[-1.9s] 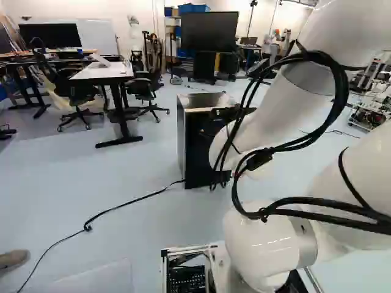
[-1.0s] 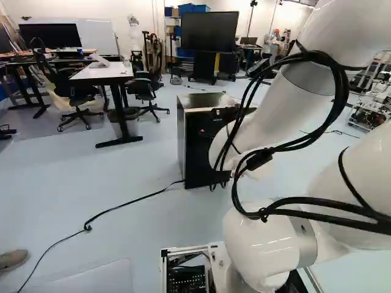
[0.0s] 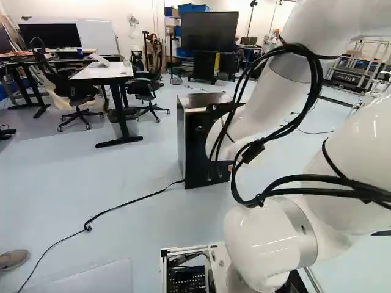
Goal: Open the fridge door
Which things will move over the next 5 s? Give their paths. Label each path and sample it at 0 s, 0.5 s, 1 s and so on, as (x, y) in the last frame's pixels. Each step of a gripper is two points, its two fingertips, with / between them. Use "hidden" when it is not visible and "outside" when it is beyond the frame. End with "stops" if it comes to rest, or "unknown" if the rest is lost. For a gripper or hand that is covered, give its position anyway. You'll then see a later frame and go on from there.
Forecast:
robot gripper: (198, 128)/(233, 128) (193, 125)/(226, 125) (190, 121)/(220, 124) (191, 118)/(217, 124) (192, 117)/(214, 125) (194, 115)/(212, 126) (195, 114)/(208, 127) (191, 113)/(200, 127) (189, 112)/(193, 127) (188, 111)/(190, 126) (188, 110)/(190, 124)

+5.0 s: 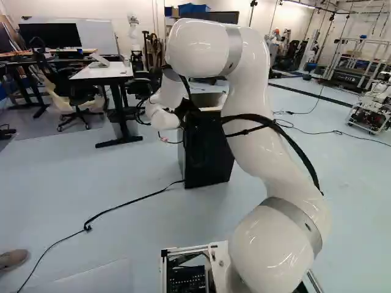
black mini fridge door: (211, 148) (211, 148) (213, 151) (215, 153) (219, 156) (223, 160) (229, 163) (238, 165) (243, 165) (249, 165) (255, 164)
long black cord: (89, 225) (89, 225) (89, 224) (90, 222) (91, 222) (92, 221) (95, 223) (101, 226) (105, 228) (111, 231) (117, 235)
robot gripper: (188, 110)/(190, 124) (191, 110)/(195, 124) (198, 113)/(202, 126) (206, 116)/(211, 131) (217, 120)/(224, 136) (229, 123)/(237, 141) (243, 127)/(252, 146) (256, 130)/(266, 151) (265, 132)/(275, 154) (273, 131)/(284, 151) (278, 126)/(291, 145)

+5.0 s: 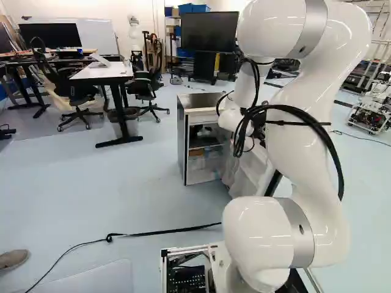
black mini fridge door: (255, 164) (259, 163) (262, 162) stops
long black cord: (117, 235) (123, 239) (130, 242) (135, 243) (138, 245) stops
robot gripper: (278, 126)/(291, 145) (280, 121)/(296, 139) (283, 119)/(299, 134) (284, 117)/(301, 132) (285, 117)/(301, 131) (282, 120)/(299, 136) (280, 123)/(297, 140) (280, 128)/(298, 145) (281, 129)/(302, 146) stops

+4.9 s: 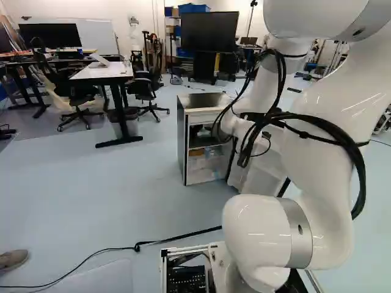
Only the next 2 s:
robot gripper: (281, 130)/(305, 146) (272, 129)/(301, 143) (249, 130)/(281, 140) (226, 131)/(261, 136) (203, 132)/(241, 132)

